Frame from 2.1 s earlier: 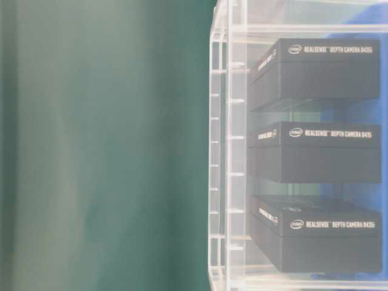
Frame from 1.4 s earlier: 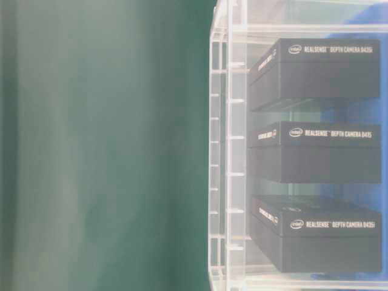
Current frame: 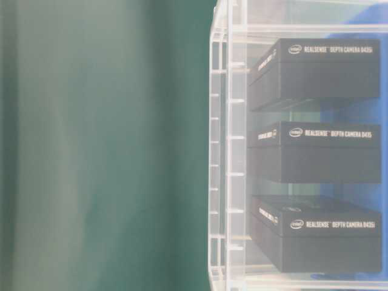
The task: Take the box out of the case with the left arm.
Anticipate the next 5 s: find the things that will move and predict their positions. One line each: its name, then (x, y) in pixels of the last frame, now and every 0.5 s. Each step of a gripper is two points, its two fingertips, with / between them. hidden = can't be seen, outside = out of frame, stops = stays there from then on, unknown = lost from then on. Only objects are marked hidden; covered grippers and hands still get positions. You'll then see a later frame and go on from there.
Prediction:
robot's left gripper: outside outside outside outside outside outside outside outside outside outside (132, 274)/(123, 205)

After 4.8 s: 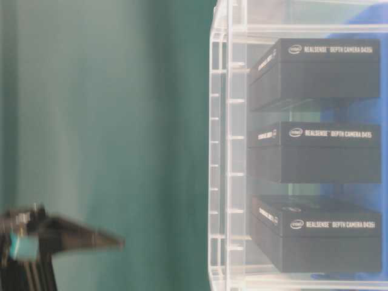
robot's left gripper: outside/(121, 246) (152, 208)/(142, 135) (169, 186)/(164, 113) (176, 188)/(172, 115) (188, 184)/(183, 112) (191, 186)/(187, 115) (197, 186)/(194, 116) (229, 189)/(228, 119) (248, 190)/(247, 120) (260, 192)/(259, 122) (284, 194)/(281, 125)

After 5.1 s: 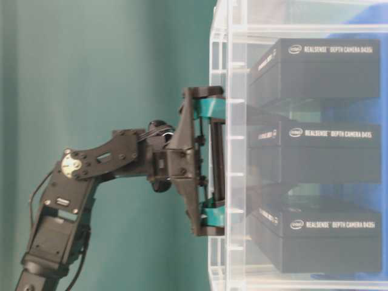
black RealSense D415 box: (316, 152) (316, 152) (315, 142) (254, 150) (159, 148) (124, 150) (124, 151) (124, 151) (123, 151) (109, 156) (83, 169)
robot's left gripper: (289, 193)/(287, 123) (297, 177)/(296, 129) (297, 166)/(294, 122) (244, 175)/(243, 131) (153, 169)/(150, 125) (130, 173)/(127, 128) (130, 173)/(127, 128) (130, 173)/(127, 128) (130, 173)/(127, 128) (113, 175)/(109, 124) (85, 193)/(78, 117)

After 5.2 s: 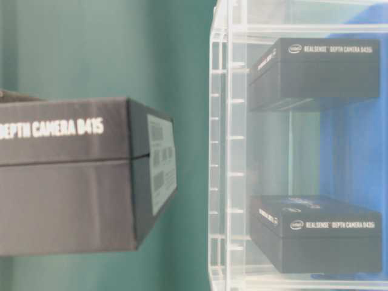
black RealSense D415 box: (73, 175) (104, 201) (233, 197) (358, 193) (358, 190) (361, 178) (365, 170) stops
robot's left gripper: (72, 209)/(64, 123) (115, 225)/(113, 140) (282, 221)/(279, 139) outside outside outside outside (306, 220)/(284, 100) (193, 223)/(178, 106) (191, 226)/(177, 109) outside/(168, 217)

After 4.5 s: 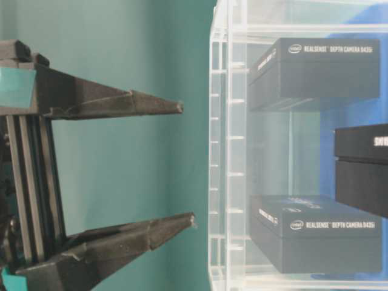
robot's left gripper: (191, 226)/(177, 109) outside/(167, 219) outside outside outside outside outside outside outside outside outside/(157, 250)

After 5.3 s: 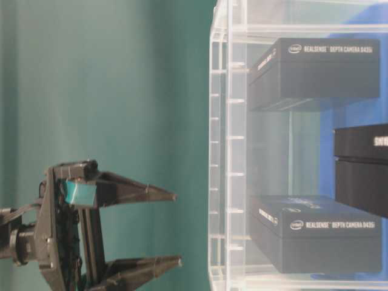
black RealSense D435i box: (315, 234) (315, 234) (315, 234) (315, 234) (315, 234) (315, 234) (315, 234) (315, 234) (307, 232) (263, 230) (147, 240)
robot's left gripper: (175, 267)/(170, 199) (179, 261)/(175, 194) (185, 265)/(181, 197) (203, 269)/(201, 202) (239, 269)/(237, 202) (277, 261)/(277, 196) (283, 257)/(282, 192) (282, 245)/(280, 201) (281, 245)/(279, 201) (238, 248)/(237, 204) (139, 254)/(133, 209)

